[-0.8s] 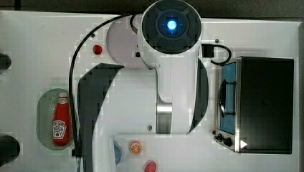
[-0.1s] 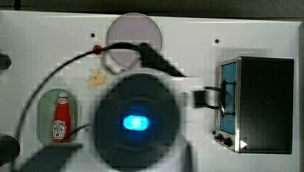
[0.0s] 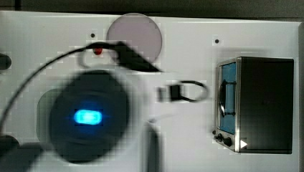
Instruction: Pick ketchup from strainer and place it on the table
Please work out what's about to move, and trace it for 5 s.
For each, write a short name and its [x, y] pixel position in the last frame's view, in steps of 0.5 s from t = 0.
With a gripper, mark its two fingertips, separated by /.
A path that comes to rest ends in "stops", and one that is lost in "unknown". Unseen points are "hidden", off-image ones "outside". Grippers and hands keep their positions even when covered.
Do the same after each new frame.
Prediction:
red ketchup bottle: hidden hidden [61, 121] [62, 121] [63, 120] [63, 119] [58, 117] [41, 120] [30, 121] hidden hidden
gripper: [146, 104]/[116, 82] [68, 105]/[38, 99] [42, 127]/[15, 128] [54, 125]/[30, 125] [71, 127]/[50, 127] [67, 124]/[47, 123] [68, 124]/[54, 123] [48, 131]/[32, 127] [26, 129]/[6, 126] [60, 101]/[41, 96] [126, 78]/[110, 66]

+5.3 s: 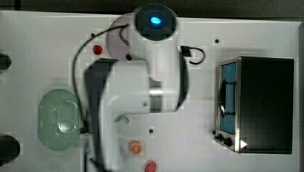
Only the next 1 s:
gripper: [155, 82]/[140, 70] [177, 91]/[164, 80] [172, 97]/[160, 87]

